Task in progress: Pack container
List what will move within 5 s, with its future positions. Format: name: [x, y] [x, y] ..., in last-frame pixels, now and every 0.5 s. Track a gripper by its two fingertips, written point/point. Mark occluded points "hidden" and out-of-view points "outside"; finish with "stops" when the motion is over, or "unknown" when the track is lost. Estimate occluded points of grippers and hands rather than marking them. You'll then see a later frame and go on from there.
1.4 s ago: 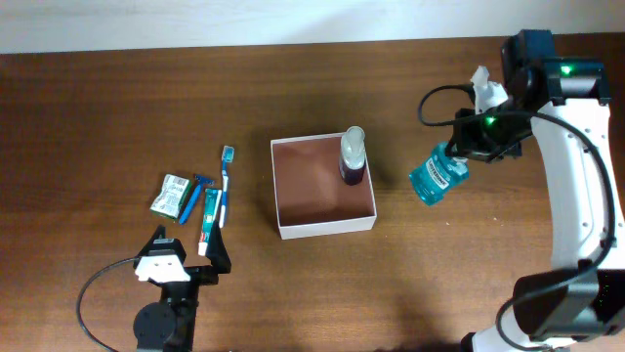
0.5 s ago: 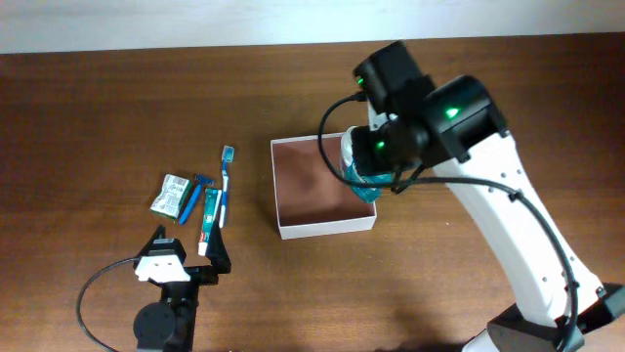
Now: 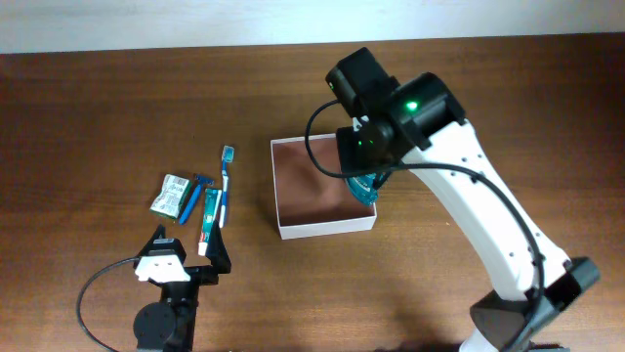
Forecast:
teal mouthwash bottle: [364, 180] [363, 183] [361, 187] [359, 191] stops
robot's right gripper: [356, 159]/[367, 157] [351, 158]/[361, 158] [351, 162]/[361, 162] [350, 170]/[360, 170] [350, 177]/[359, 177] [351, 178]/[361, 179] [349, 178]/[363, 178] [349, 179]/[366, 179] [345, 179]/[373, 178] [347, 154]/[382, 150] [428, 138]/[487, 144]

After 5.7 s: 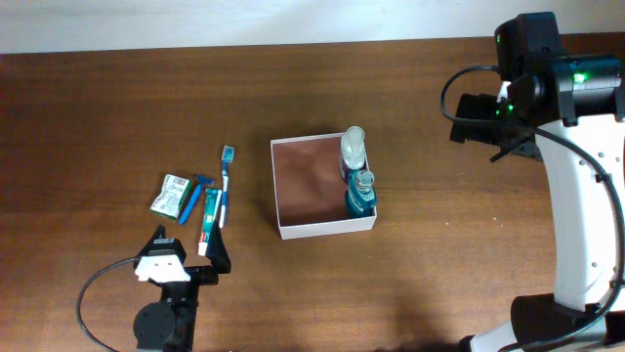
robot's left gripper: [164, 226]/[215, 221] [164, 225]/[214, 220] [155, 231]/[209, 227] [178, 221]/[228, 220] [186, 225]/[233, 224] [195, 229]/[221, 229] [195, 229]/[221, 229] [195, 236]/[220, 235] [195, 228]/[219, 228] [199, 230]/[222, 230] [201, 232]/[219, 232]

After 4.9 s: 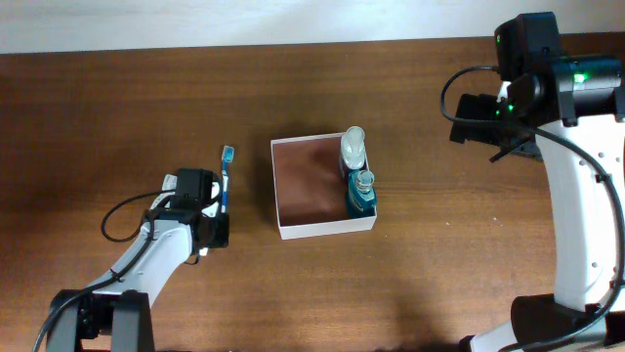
teal toothpaste tube: [209, 221] [209, 221] [210, 221] [210, 218] [208, 198] [243, 171] [291, 168] [310, 163] [311, 168] [312, 170] [312, 178]
robot's left gripper: [199, 232]/[221, 232] [202, 230]/[217, 230] [202, 230]/[220, 230] [206, 231]/[212, 231] [202, 199]/[209, 199] [254, 173]/[259, 173] [291, 170]/[294, 170] [307, 168]/[310, 168] [306, 173]/[309, 173] [307, 174]/[311, 174] [308, 181]/[311, 181]

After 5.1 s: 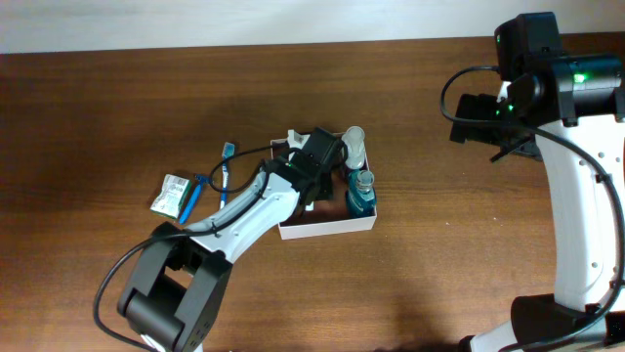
robot's left gripper: [308, 182]/[311, 182] [305, 182]/[315, 182] [302, 173]/[314, 174] [225, 166]/[250, 165] [200, 162]/[225, 161] [203, 175]/[234, 173] [206, 178]/[241, 176] [209, 183]/[244, 181] [213, 187]/[243, 185] [214, 184]/[244, 182] [220, 191]/[243, 190]

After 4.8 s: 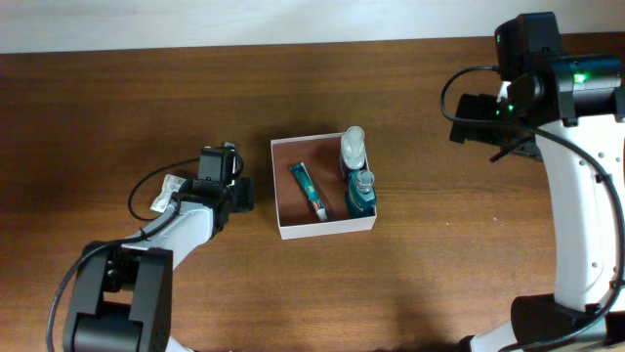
blue and white toothbrush: [226, 182] [226, 182] [226, 182] [226, 182] [226, 182] [225, 176] [249, 168] [268, 162] [283, 157] [289, 162] [294, 168]
robot's left gripper: [217, 191]/[246, 190] [225, 192]/[238, 191] [220, 193]/[234, 192] [222, 192]/[231, 191] [227, 192]/[229, 192] [224, 185]/[225, 185] [239, 177]/[241, 176] [278, 184]/[280, 184] [284, 165]/[286, 165] [294, 182]/[295, 182] [298, 182]/[300, 182]

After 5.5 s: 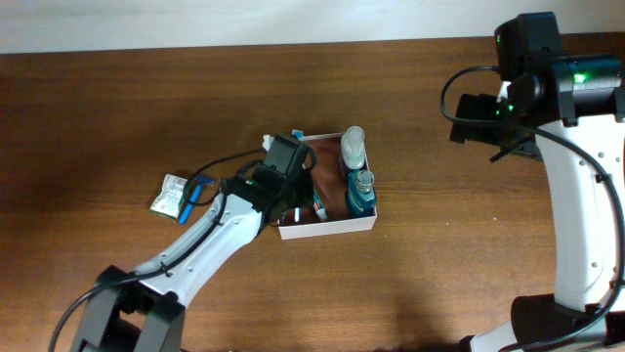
blue and white toothbrush: [298, 175] [300, 181] [301, 184] stops
robot's left gripper: [297, 186]/[300, 186] [301, 192]/[302, 192] [301, 195]/[302, 195] [299, 196]/[304, 195] [287, 176]/[294, 175] [187, 186]/[202, 181] [166, 189]/[206, 183] [156, 198]/[200, 194] [146, 196]/[190, 191] [149, 196]/[191, 194] [150, 193]/[192, 200]

